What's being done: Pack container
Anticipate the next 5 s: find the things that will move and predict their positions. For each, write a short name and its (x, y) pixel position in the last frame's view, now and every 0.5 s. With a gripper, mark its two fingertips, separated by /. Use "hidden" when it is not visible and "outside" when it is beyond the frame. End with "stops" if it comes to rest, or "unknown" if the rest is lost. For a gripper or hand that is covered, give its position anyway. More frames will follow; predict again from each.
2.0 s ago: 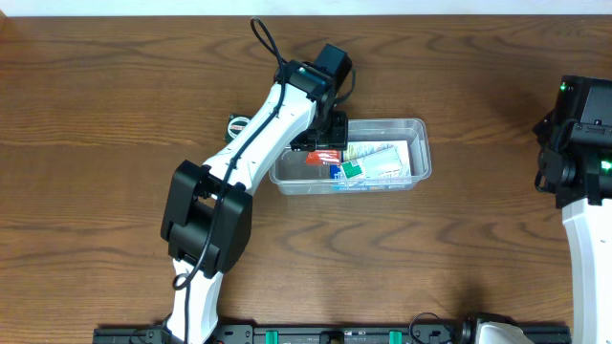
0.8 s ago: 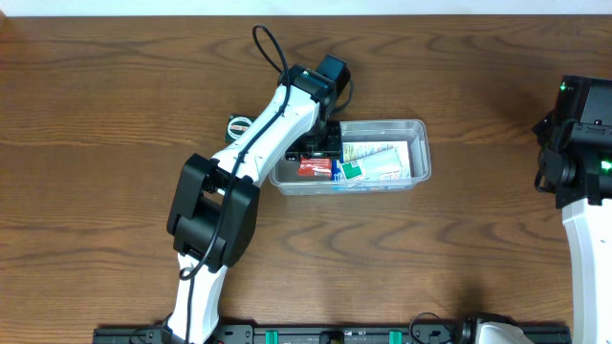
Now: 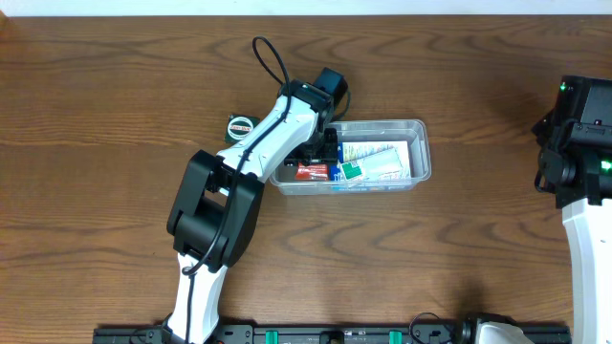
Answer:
robot's left gripper: (300, 162)/(326, 162) (297, 161)/(328, 160) (297, 161)/(328, 160) (297, 161)/(328, 160) (299, 161)/(331, 160) (302, 160)/(333, 160) (300, 158)/(331, 159) (303, 145)/(340, 148) (258, 95)/(307, 104) (188, 82)/(238, 84) (183, 101)/(227, 96)

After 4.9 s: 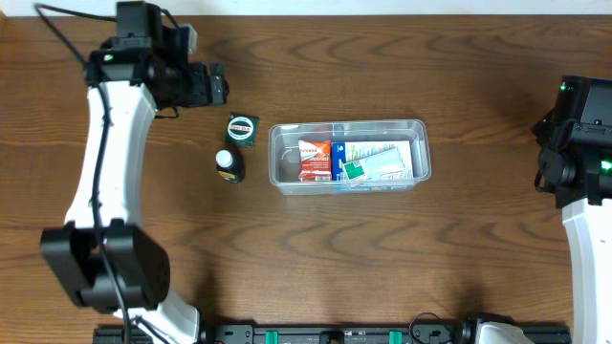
robot's left gripper: (182, 96)/(227, 91) (187, 109)/(230, 104) (211, 120)/(253, 122) (214, 130)/(254, 132) (216, 131)/(256, 133) (221, 131)/(253, 132) (221, 136)/(251, 137) (217, 110)/(248, 111) (214, 115)/(246, 119) (211, 123)/(253, 129) (220, 132)/(248, 137)

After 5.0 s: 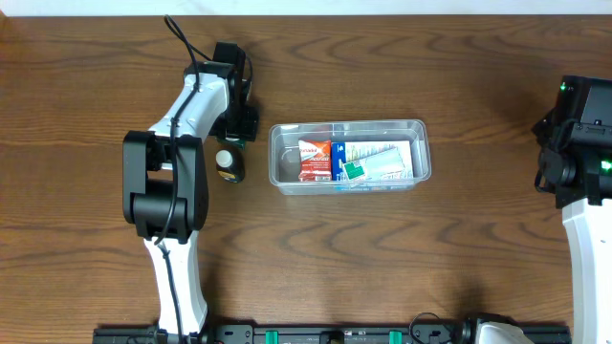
small green box with round white logo: (234, 132) (228, 123) (226, 107) (296, 131) (318, 148) stops
robot's left gripper: (220, 132)/(248, 137) (218, 138)/(245, 141) (209, 108)/(242, 107) (283, 128)/(316, 131) (302, 150)/(333, 153) (304, 155)/(334, 157) (298, 156)/(336, 157) (297, 158)/(339, 159) (283, 133)/(332, 140) (196, 142)/(245, 134) (199, 166)/(244, 157)

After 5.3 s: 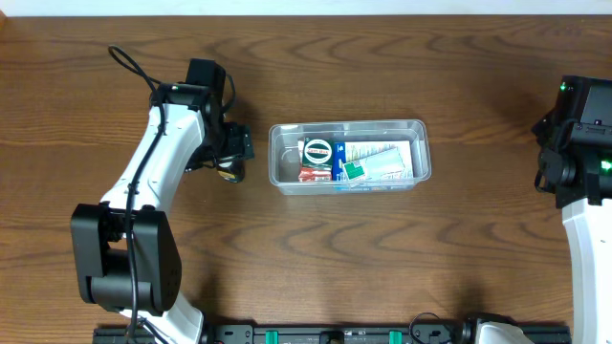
small dark bottle with white cap: (229, 166) (229, 166) (227, 169) hidden hidden hidden hidden (284, 147) (285, 151) (286, 155) (286, 159)
robot's left gripper: (204, 163)/(243, 155) (216, 162)/(231, 159) (217, 166)/(228, 164) (225, 131)/(237, 132) (279, 139)/(289, 146) (285, 134)/(295, 142) (290, 139)/(298, 147) (276, 134)/(284, 142) (277, 133)/(285, 141) (278, 144)/(286, 151) (279, 143)/(291, 154)

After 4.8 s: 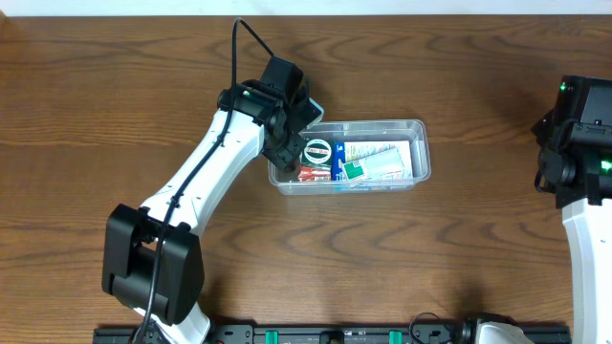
robot's left gripper: (280, 146)/(288, 153) (277, 141)/(294, 157) (268, 125)/(303, 154) (199, 159)/(257, 185) (154, 233)/(213, 233) (188, 261)/(223, 230) (179, 224)/(216, 198) (177, 197)/(218, 188) (172, 196)/(217, 191) stops

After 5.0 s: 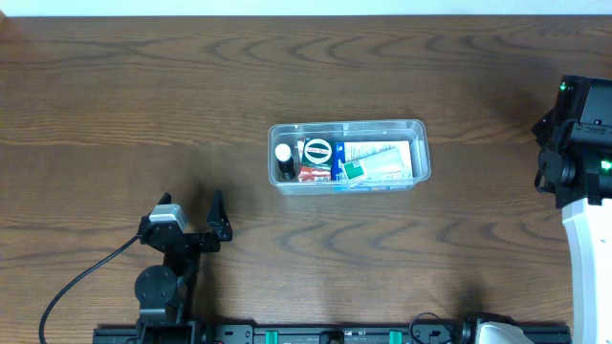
robot's right gripper: (571, 123)/outside (571, 122)/outside (584, 162)/outside (559, 204)/(588, 247) (494, 188)/(521, 211) (456, 190)/(503, 194) (444, 192)/(491, 192) stops

